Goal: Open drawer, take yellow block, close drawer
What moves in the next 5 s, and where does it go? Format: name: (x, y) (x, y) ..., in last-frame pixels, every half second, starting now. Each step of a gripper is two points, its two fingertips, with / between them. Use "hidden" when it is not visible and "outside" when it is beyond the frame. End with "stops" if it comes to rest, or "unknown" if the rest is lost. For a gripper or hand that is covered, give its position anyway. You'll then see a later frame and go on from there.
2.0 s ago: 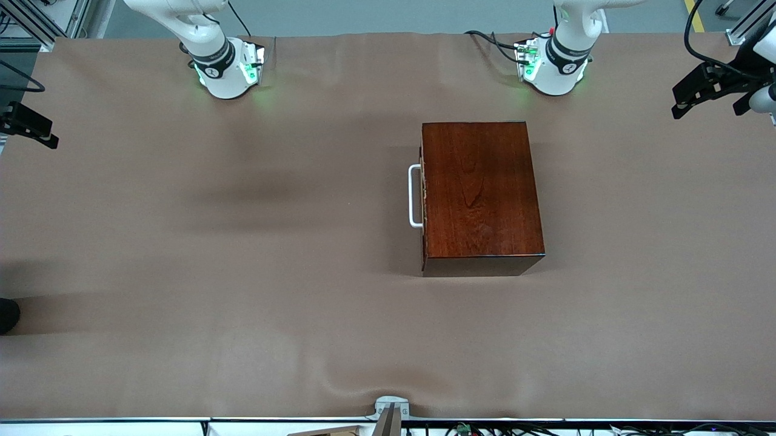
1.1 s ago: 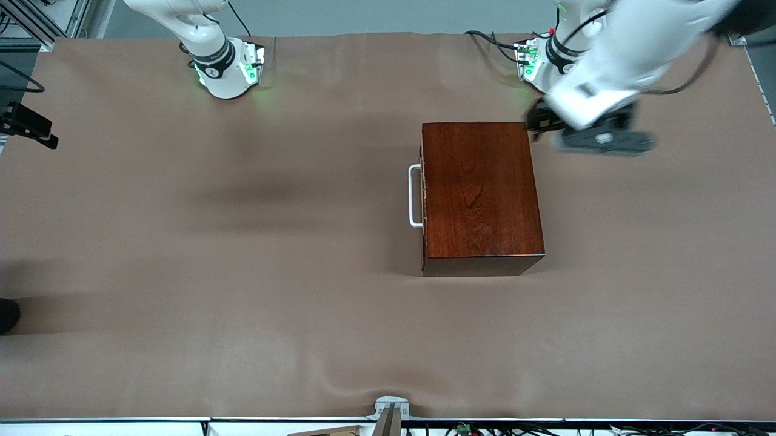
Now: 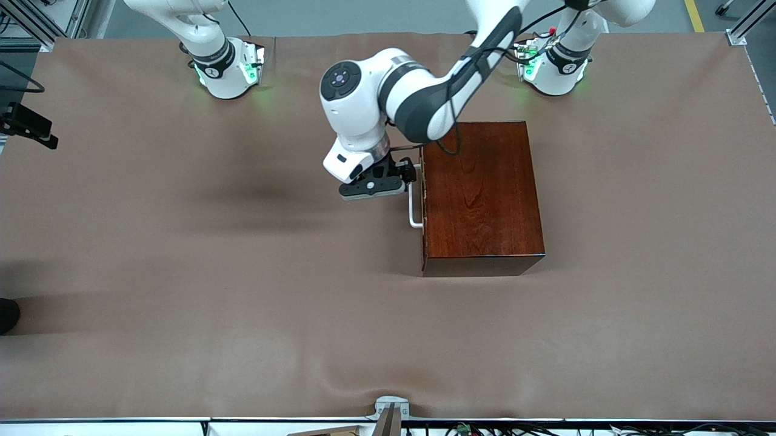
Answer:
wooden drawer with white handle: (469, 199) (469, 199) (469, 199) (468, 199) (461, 199) (450, 199) (440, 199) (434, 199) stops
robot's left gripper: (368, 194)/(404, 189) (371, 198)/(405, 193) (380, 195)/(412, 189) (379, 196)/(411, 191) (367, 198)/(400, 192) (356, 197)/(389, 191) (348, 197)/(381, 192) (341, 200)/(374, 194) stops

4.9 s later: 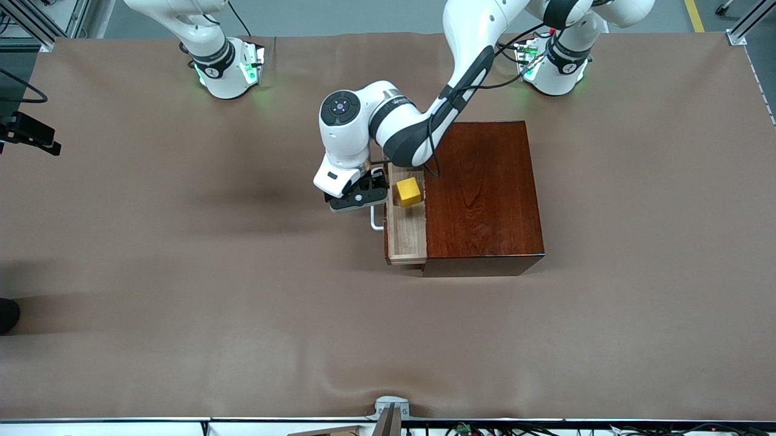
robot's left gripper: (340, 204)/(373, 196) (335, 201)/(369, 195) (333, 201)/(367, 195) (327, 199)/(362, 194) (336, 173)/(378, 166) (458, 159)/(507, 145) (581, 152)/(636, 142) (642, 142)/(697, 137) (640, 121)/(694, 119) stops
robot's right gripper: (3, 149)/(57, 151) (3, 149)/(57, 151) (3, 149)/(57, 151) (3, 149)/(57, 150) (2, 150)/(56, 151) (4, 156)/(60, 158) (13, 169)/(69, 170) (47, 183)/(96, 184) (106, 178)/(147, 196) (175, 177)/(204, 207) (256, 186)/(276, 221)

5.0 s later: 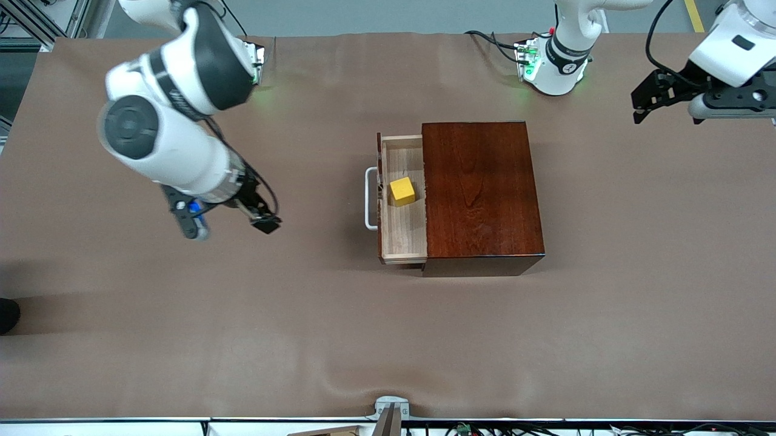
yellow block: (401, 191) (401, 191) (401, 191) (401, 191) (401, 191) (401, 191) (401, 191) (401, 191) (401, 191) (397, 189) (378, 200)
robot's right gripper: (258, 187)/(278, 222) (318, 197)/(330, 233) (355, 186)/(367, 221) (385, 179)/(396, 211) (392, 172)/(404, 203) (396, 172)/(408, 202) (399, 172)/(409, 201) (401, 181)/(407, 199) (402, 182)/(409, 200) (399, 178)/(406, 197) (382, 187)/(389, 207)

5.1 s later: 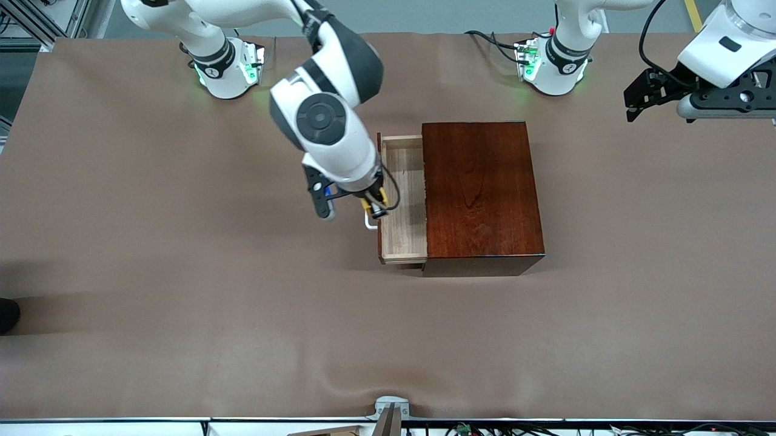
yellow block: (375, 202) (313, 216) (250, 229) (189, 242) (153, 242) (143, 244) (154, 247) (162, 248) stops
robot's left gripper: (631, 118)/(686, 119) (604, 118)/(658, 119) (537, 124)/(589, 126) (387, 167)/(431, 165) (330, 190)/(368, 177) (314, 197)/(340, 176) (323, 211)/(340, 185) (331, 217)/(347, 191) (340, 219)/(356, 192) (345, 218)/(361, 191) (358, 219)/(372, 191)
robot's right gripper: (375, 189)/(382, 209) (315, 201)/(327, 221) (254, 217)/(268, 235) (183, 232)/(201, 246) (145, 235)/(164, 245) (132, 238)/(150, 243) (150, 242)/(168, 244) (155, 245)/(172, 246) (144, 248)/(173, 251) (124, 250)/(156, 252) (102, 244)/(137, 246)

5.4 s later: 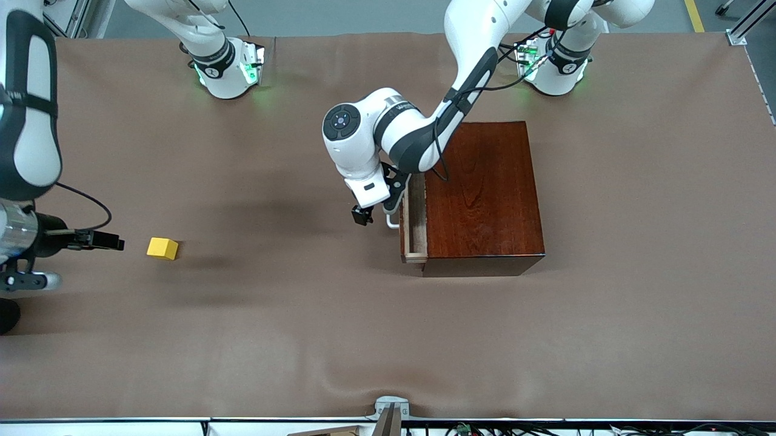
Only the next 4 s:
wooden drawer with white handle: (449, 199) (456, 199) (463, 199) (469, 199) stops
robot's left gripper: (369, 220)/(382, 191) (388, 220)/(399, 189) (395, 219)/(405, 188) (366, 212)/(383, 182) (412, 185)/(446, 157) (565, 178)/(610, 154) (642, 170)/(695, 157) (674, 132)/(728, 131) (654, 105)/(710, 107)
robot's right gripper: (81, 245)/(120, 245) (58, 229)/(103, 227) (2, 180)/(55, 177) outside/(53, 147) (6, 135)/(61, 134) stops

